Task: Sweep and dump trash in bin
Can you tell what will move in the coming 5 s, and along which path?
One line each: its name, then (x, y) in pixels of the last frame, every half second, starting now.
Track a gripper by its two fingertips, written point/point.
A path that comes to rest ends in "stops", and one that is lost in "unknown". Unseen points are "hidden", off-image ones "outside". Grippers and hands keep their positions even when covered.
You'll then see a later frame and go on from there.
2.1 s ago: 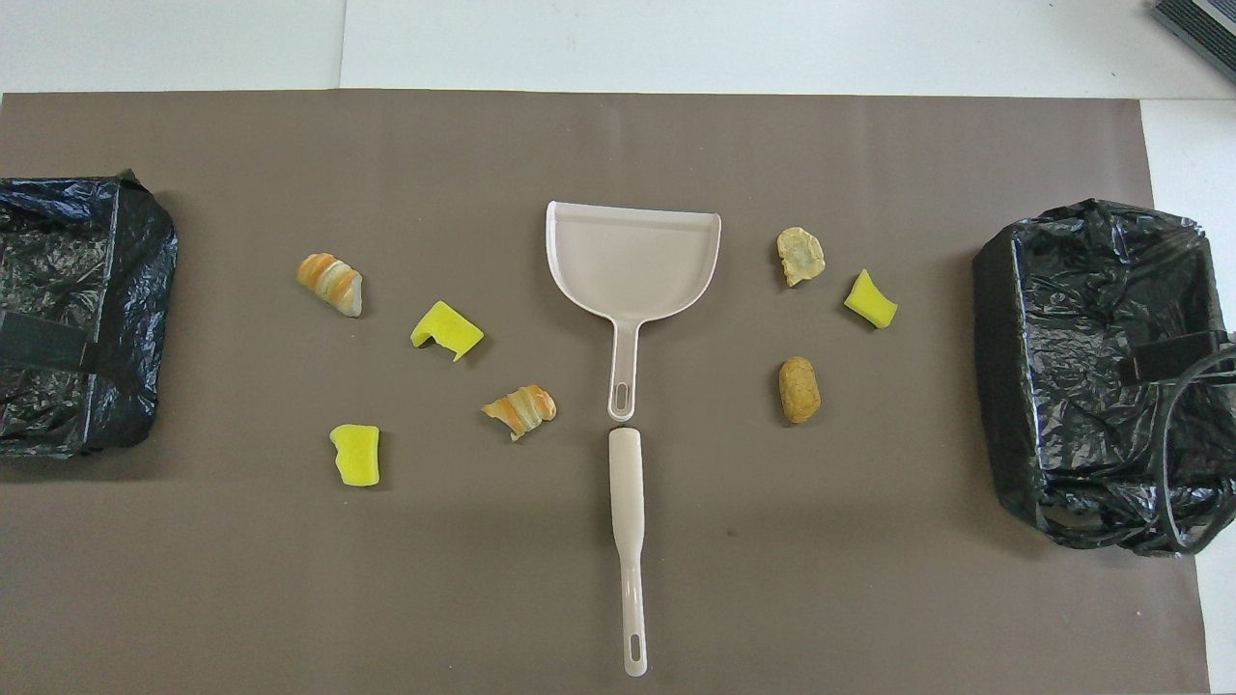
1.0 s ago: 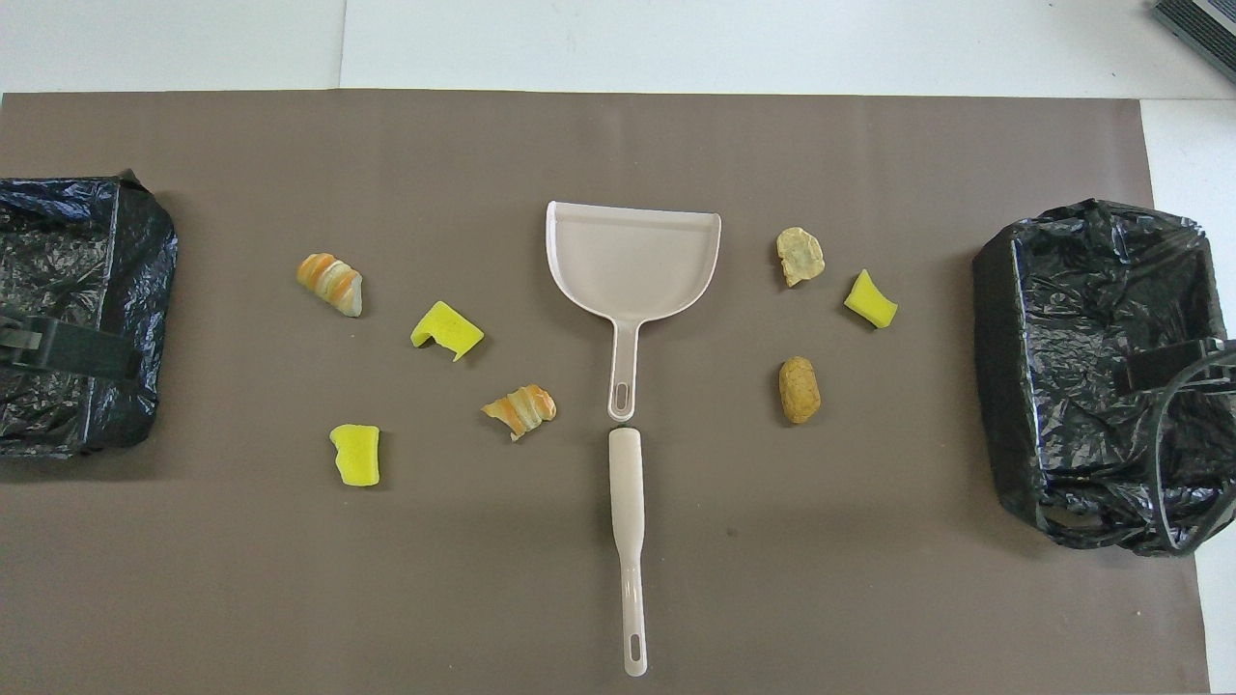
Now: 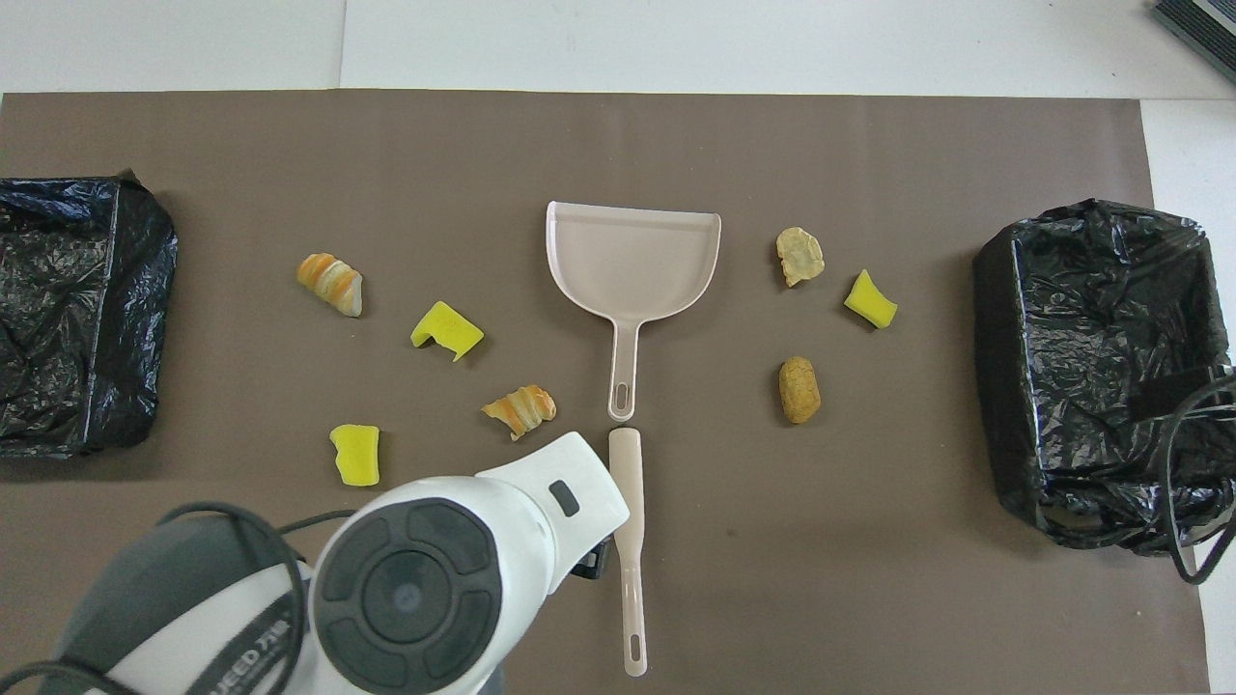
beige hand brush: (630, 544) (630, 544) (630, 544) (630, 544) (601, 540) (558, 529) (546, 482) (497, 452) (449, 422) (381, 408) (357, 459)
striped bread roll piece: (330, 284) (330, 284) (330, 284) (330, 284) (330, 284) (330, 284) (330, 284) (330, 284) (327, 283) (307, 280) (305, 280)
striped croissant piece: (519, 409) (519, 409) (519, 409) (519, 409) (519, 409) (519, 409) (514, 409) (471, 399) (426, 371) (376, 345) (369, 344)
notched yellow sponge piece: (446, 330) (446, 330) (446, 330) (446, 330) (446, 330) (446, 330) (446, 330) (443, 328) (406, 309) (353, 299) (350, 297)
robot's left gripper: (571, 538)/(476, 518) (639, 587)/(559, 572) (655, 591)/(582, 581) (656, 606)/(600, 598) (638, 606)/(617, 603) (561, 593)/(538, 593) (561, 540)/(540, 541) (516, 507)/(495, 511) (472, 475)/(451, 479) (395, 462)/(373, 465) (359, 520)/(335, 518)
robot's right gripper: outside/(1141, 406) (1184, 420)/(1085, 425) (1156, 430)/(1063, 436) (1140, 429)/(1049, 432) (1092, 380)/(1001, 379) (987, 342)/(897, 333) (820, 340)/(739, 317) (805, 341)/(725, 319) (750, 354)/(673, 334) (669, 369)/(598, 350) (663, 385)/(594, 373)

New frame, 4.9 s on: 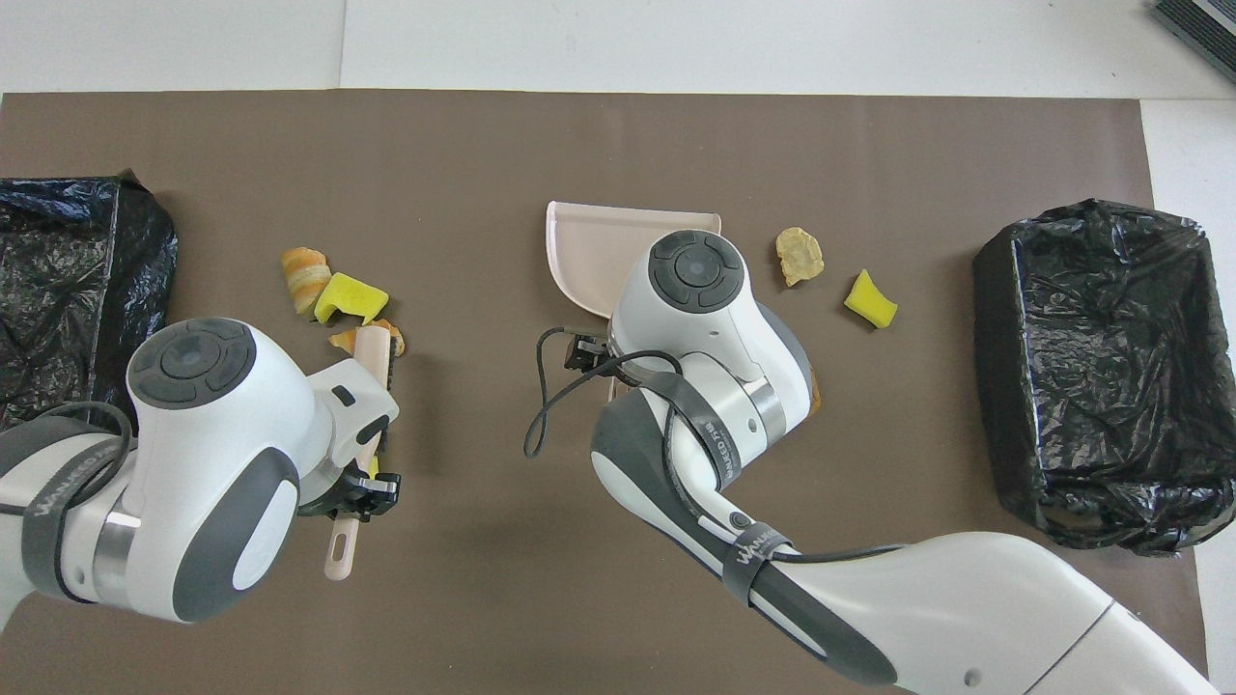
beige dustpan: (631, 272) (631, 272) (634, 272) (641, 271) (640, 296) (654, 375) (625, 382) (603, 382) stops
beige hand brush: (359, 446) (345, 517) (330, 501) (326, 415) (272, 363) (171, 336) (252, 365) (322, 404) (423, 424) (534, 430) (474, 404)
striped bread roll piece: (305, 280) (305, 280) (305, 280) (305, 280) (305, 280) (305, 280) (311, 282) (352, 276) (361, 284) stops
striped croissant piece: (369, 344) (369, 344) (369, 344) (369, 344) (369, 344) (369, 344) (369, 344) (395, 349) (472, 338) (575, 336) (575, 338)
notched yellow sponge piece: (350, 297) (350, 297) (350, 297) (350, 297) (350, 297) (350, 297) (353, 297) (411, 286) (427, 282) stops
rectangular yellow sponge piece: (355, 454) (355, 454) (351, 442) (337, 396) (342, 392) (342, 392) (342, 392) (377, 407) (473, 424) (584, 430) (585, 430)
robot's left gripper: (364, 509)/(340, 508) (316, 588)/(298, 577) (277, 569)/(264, 554) (280, 472)/(267, 457) (224, 428)/(205, 418) (154, 405)/(132, 403) (243, 430)/(221, 428) (313, 463)/(292, 459) (426, 483)/(404, 482) (539, 492)/(518, 490) (484, 467)/(461, 467)
robot's right gripper: (660, 383)/(591, 369) (645, 388)/(606, 382) (640, 385)/(612, 381) (648, 382)/(622, 380) (721, 398)/(696, 410) (793, 419)/(782, 444) (762, 402)/(756, 427) (729, 409)/(721, 433) stops

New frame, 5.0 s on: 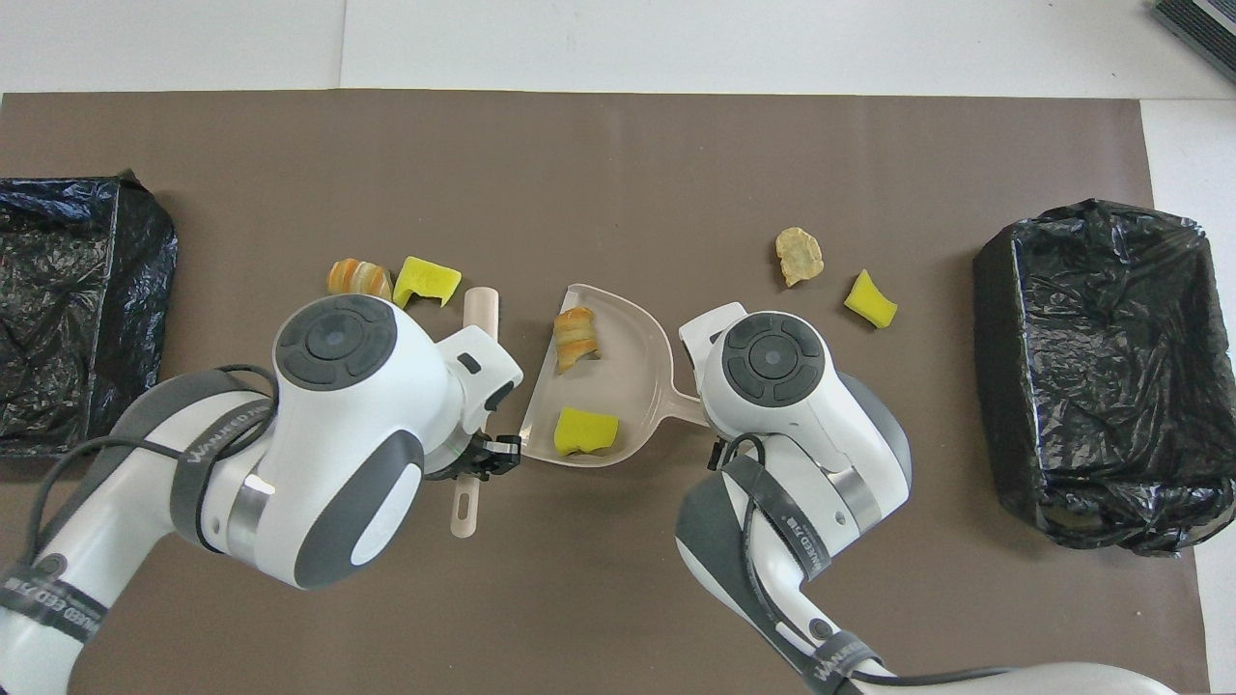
beige hand brush: (475, 405) (330, 308) (287, 266) (403, 324) (507, 390) (501, 430) (478, 468) (467, 438) (492, 414) (512, 425) (531, 437)
striped bread roll piece: (361, 284) (361, 284) (363, 284) (458, 321) (574, 370) (585, 388) (587, 394) stops
striped croissant piece: (575, 338) (575, 338) (575, 338) (595, 348) (628, 365) stops
notched yellow sponge piece: (427, 282) (427, 282) (428, 282) (493, 290) (580, 318) (583, 333) (550, 336) (547, 338) (548, 340) (571, 346) (593, 353)
robot's left gripper: (486, 469)/(463, 469) (324, 373)/(302, 371) (270, 330)/(250, 325) (400, 380)/(382, 373) (496, 461)/(476, 452) (507, 494)/(485, 486) (470, 554)/(447, 546) (469, 516)/(446, 512) (489, 471)/(469, 468) (538, 491)/(517, 484) (524, 500)/(502, 494)

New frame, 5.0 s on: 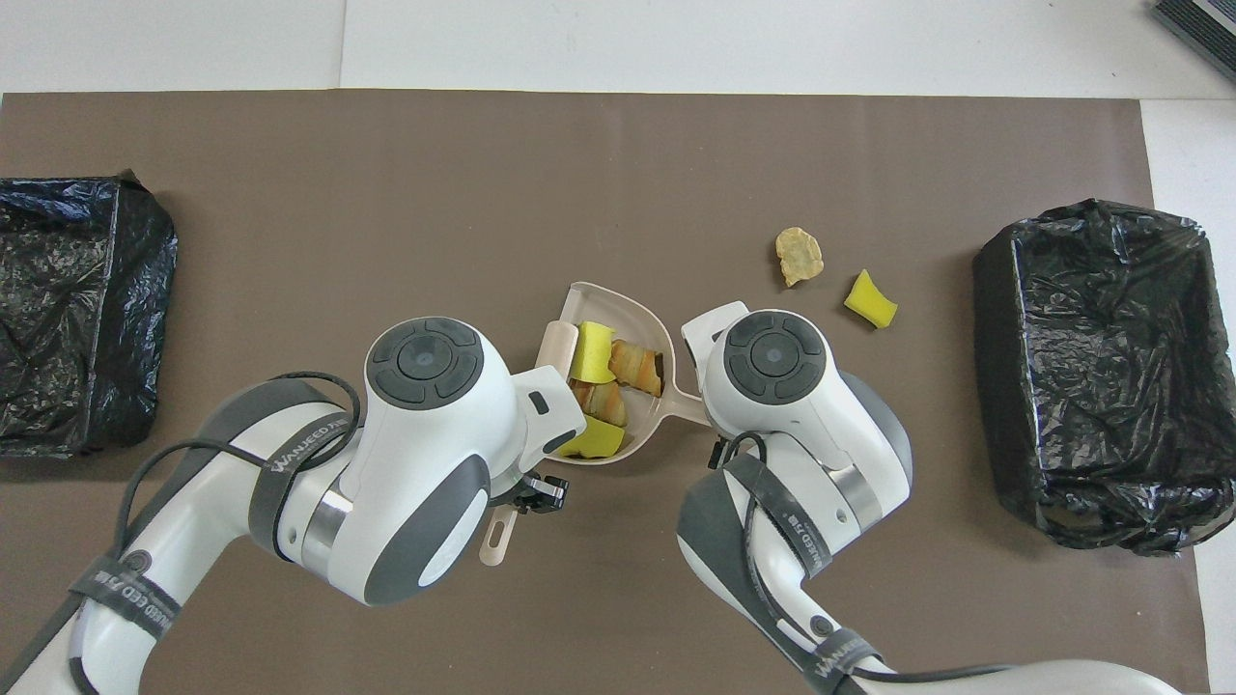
beige dustpan: (610, 380) (612, 378) (615, 375) (621, 367) (629, 354) (650, 329) (718, 279) (819, 205) (895, 171) (942, 189) (1035, 258)
beige hand brush: (531, 436) (531, 478) (550, 537) (545, 595) (534, 591) (487, 475) (471, 458) (548, 572) (596, 647) stops
striped bread roll piece: (595, 400) (597, 399) (599, 396) (604, 386) (609, 373) (631, 348) (700, 300) (797, 230) (866, 196) (919, 216) (1012, 281)
striped croissant piece: (633, 367) (634, 367) (637, 364) (644, 358) (652, 348) (671, 323) (739, 275) (838, 205) (906, 172) (958, 193) (1054, 254)
notched yellow sponge piece: (593, 353) (594, 364) (583, 364) (562, 320) (565, 306) (582, 280) (647, 223) (755, 132) (846, 84) (927, 127) (1010, 202)
rectangular yellow sponge piece: (591, 436) (593, 434) (595, 431) (597, 422) (600, 408) (621, 385) (688, 339) (782, 273) (848, 248) (903, 274) (1002, 335)
robot's left gripper: (524, 500)/(502, 494) (520, 546)/(497, 539) (537, 610)/(513, 599) (517, 675)/(493, 663) (513, 665)/(489, 654) (482, 538)/(458, 533) (461, 520)/(438, 516) (557, 650)/(533, 647) outside outside outside
robot's right gripper: (739, 406)/(730, 430) (739, 406)/(731, 429) (741, 405)/(733, 429) (749, 402)/(740, 425) (755, 396)/(745, 418) (778, 371)/(768, 394) (856, 331)/(847, 355) (947, 275)/(936, 300) (1003, 267)/(994, 294) (1050, 281)/(1042, 311) (1183, 331)/(1174, 361)

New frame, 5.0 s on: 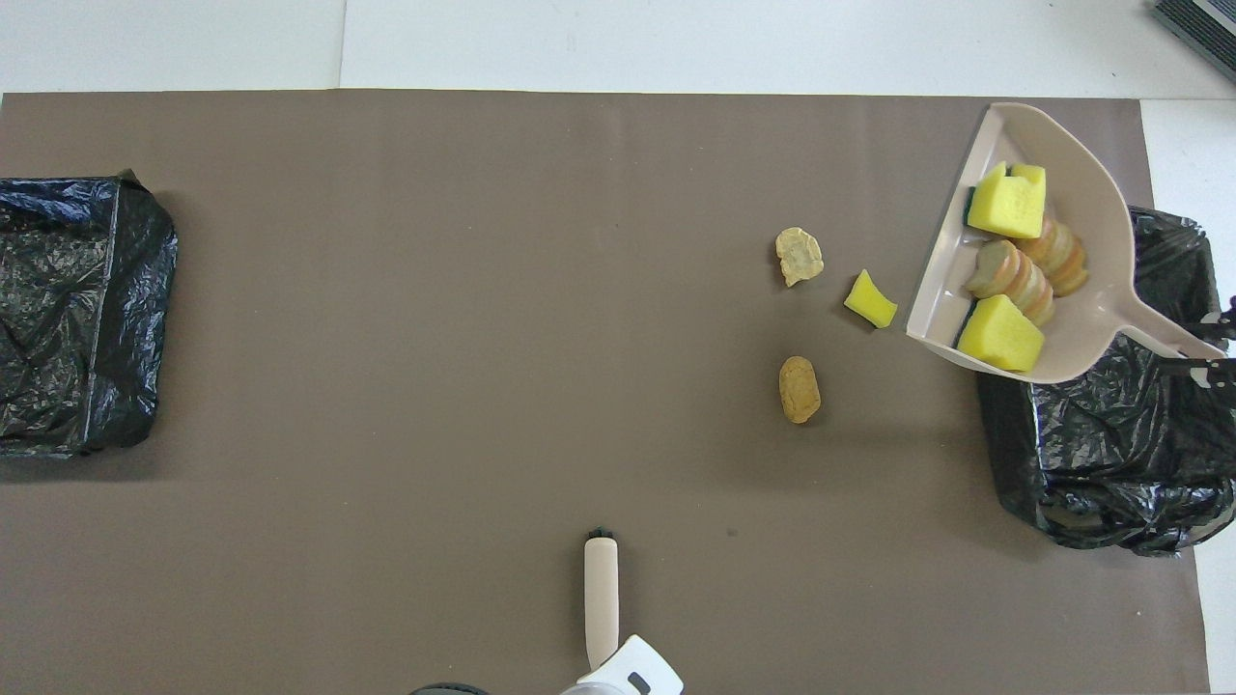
beige dustpan: (1033, 257) (1163, 341) (1205, 361) (1192, 378) (1183, 373) (1182, 373) (1202, 371) (1203, 371) (1137, 270) (939, 180) (768, 186)
striped bread roll piece: (1010, 280) (1156, 368) (1201, 380) (1168, 398) (1084, 401) (1079, 405) (1089, 409) (1104, 406) (1108, 405) hidden hidden
striped croissant piece: (1053, 253) (1199, 330) (1232, 334) (1197, 351) (1120, 348) (1111, 346) (1052, 303) (1041, 294) hidden (1041, 293) hidden
notched yellow sponge piece: (1008, 201) (1139, 296) (1172, 326) (1130, 352) (1056, 353) (1051, 359) (1054, 366) (1054, 367) (1054, 367) (1054, 367) hidden
rectangular yellow sponge piece: (1000, 334) (1145, 419) (1196, 430) (1175, 448) (1097, 459) (1082, 458) (1096, 456) (1103, 456) stops
robot's left gripper: outside (593, 616)/(511, 618) (421, 486)/(326, 482) (181, 395)/(63, 388) (127, 362)/(4, 354) (110, 394)/outside (94, 395)/outside (91, 385)/outside stops
robot's right gripper: (1179, 330)/(1171, 360) outside outside outside outside outside outside outside outside (1055, 292)/(1023, 308) (778, 293)/(750, 294)

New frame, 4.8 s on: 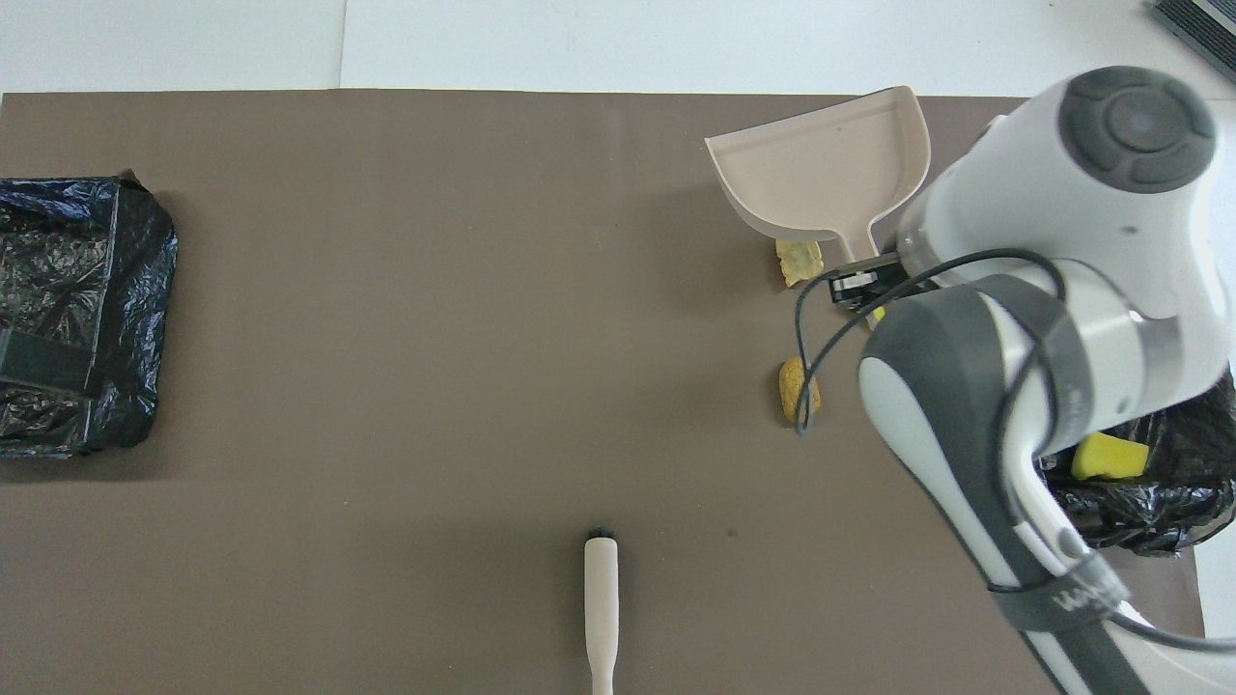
beige dustpan: (830, 180) (685, 195) (601, 225) (579, 238) stops
robot's left gripper: (87, 383)/outside (87, 383)/outside (87, 383)/outside (87, 383)/outside (87, 383)/outside (87, 383)/outside (87, 383)/outside (90, 383)/outside (274, 334)/(161, 321) (496, 320)/(409, 312) (586, 321)/(512, 318)
robot's right gripper: (883, 291)/(853, 296) (688, 308)/(661, 306) (593, 340)/(568, 337) (581, 350)/(556, 348) (590, 349)/(563, 348) (621, 352)/(548, 348) (657, 414)/(573, 401) (660, 629)/(573, 611) outside outside outside

